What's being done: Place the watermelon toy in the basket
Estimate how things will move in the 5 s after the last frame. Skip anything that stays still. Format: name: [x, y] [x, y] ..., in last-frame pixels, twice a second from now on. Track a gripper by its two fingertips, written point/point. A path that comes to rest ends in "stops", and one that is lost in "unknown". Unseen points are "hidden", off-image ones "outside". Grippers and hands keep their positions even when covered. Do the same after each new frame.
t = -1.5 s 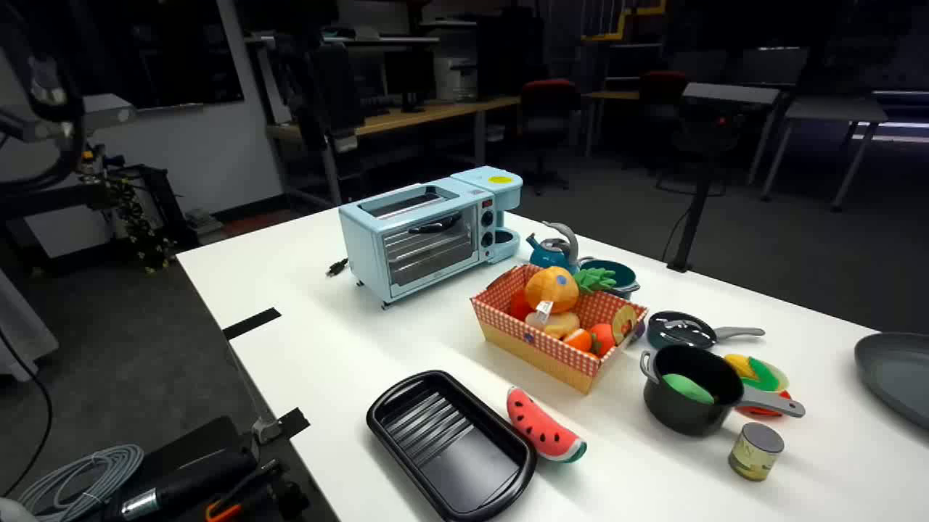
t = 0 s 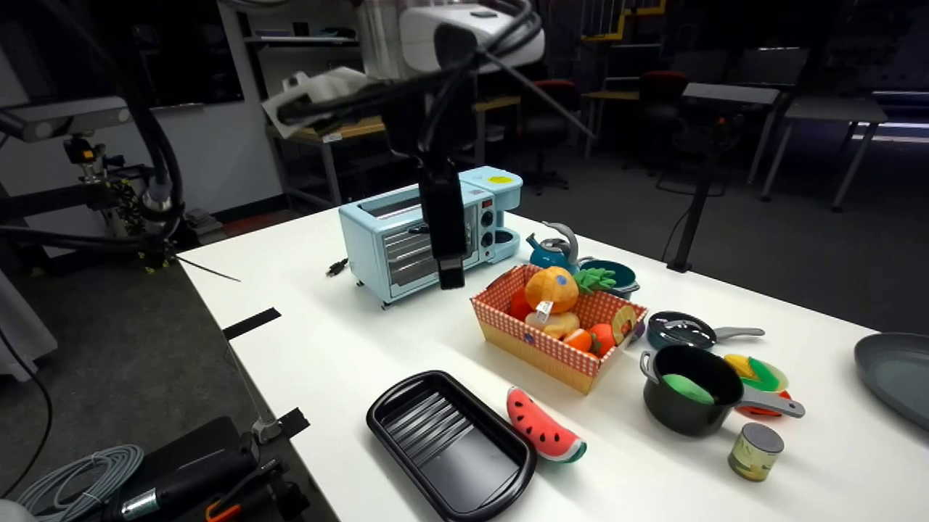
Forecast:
watermelon slice toy: [544, 428] [544, 428] [544, 428] [544, 428] [544, 428] [544, 428] [544, 428] [548, 436] [557, 423] [577, 318] [595, 250]
gripper: [454, 284]/[445, 241] [481, 325]/[479, 277] [483, 324]/[480, 276] [514, 366]/[509, 316] [554, 424]/[550, 371] [568, 443]/[567, 394] [561, 450]/[559, 406] [560, 470]/[559, 437] [573, 446]/[573, 438] [589, 337]/[589, 332] [618, 260]/[618, 256]

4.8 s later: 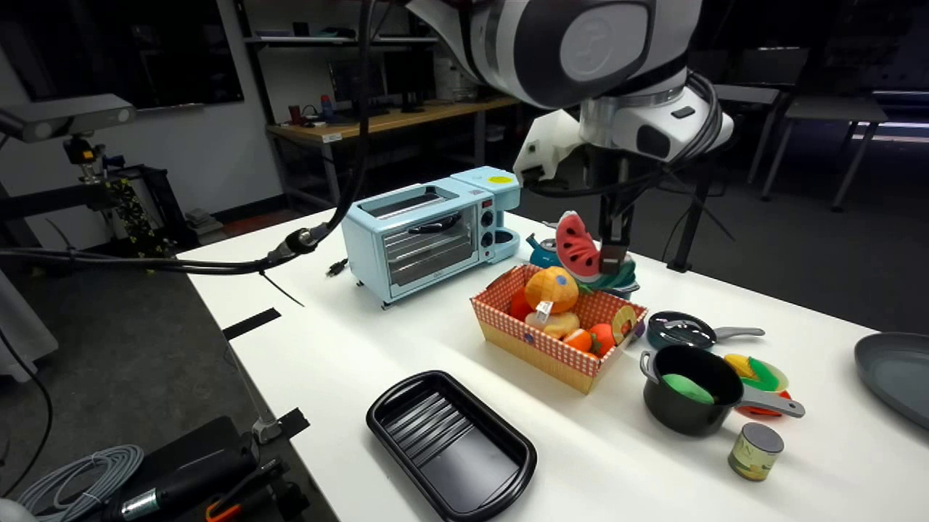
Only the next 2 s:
watermelon slice toy: [589, 255] [602, 245] [593, 271] [572, 308] [572, 331]
gripper: [610, 274]/[610, 269] [622, 260]/[622, 256] [609, 286]/[609, 282] [608, 309]/[606, 290] [657, 309]/[649, 270]

